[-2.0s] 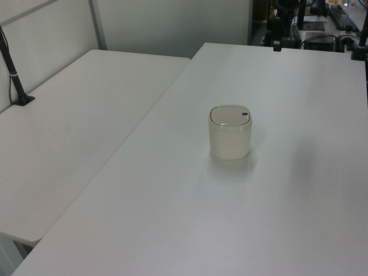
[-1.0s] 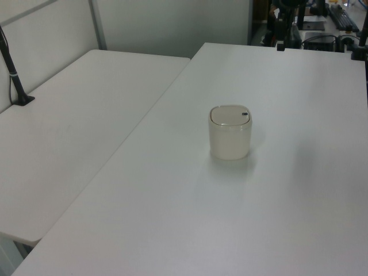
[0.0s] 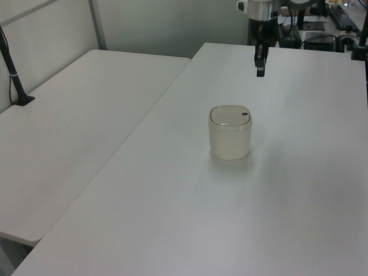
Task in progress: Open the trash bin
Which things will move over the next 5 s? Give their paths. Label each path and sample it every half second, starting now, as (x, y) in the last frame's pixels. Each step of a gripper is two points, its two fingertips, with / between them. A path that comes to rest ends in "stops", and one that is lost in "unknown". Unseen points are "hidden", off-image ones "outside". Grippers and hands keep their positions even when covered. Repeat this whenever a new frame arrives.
cream trash bin lid: (230, 115) (230, 115) (230, 115) (222, 108) (216, 103) stops
gripper: (260, 77)/(260, 77) (250, 96)/(250, 96) (242, 108)/(242, 108) (240, 109)/(240, 110) (257, 81)/(257, 83) (264, 72)/(263, 74) (269, 63)/(267, 70) (270, 57)/(265, 69) (270, 57)/(265, 69) (271, 57)/(267, 70) (277, 59)/(272, 72)

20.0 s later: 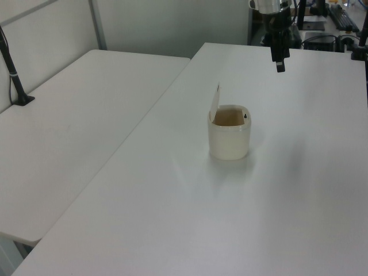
gripper: (286, 59)/(281, 72) (287, 58)/(282, 71) (290, 56)/(285, 69) stops

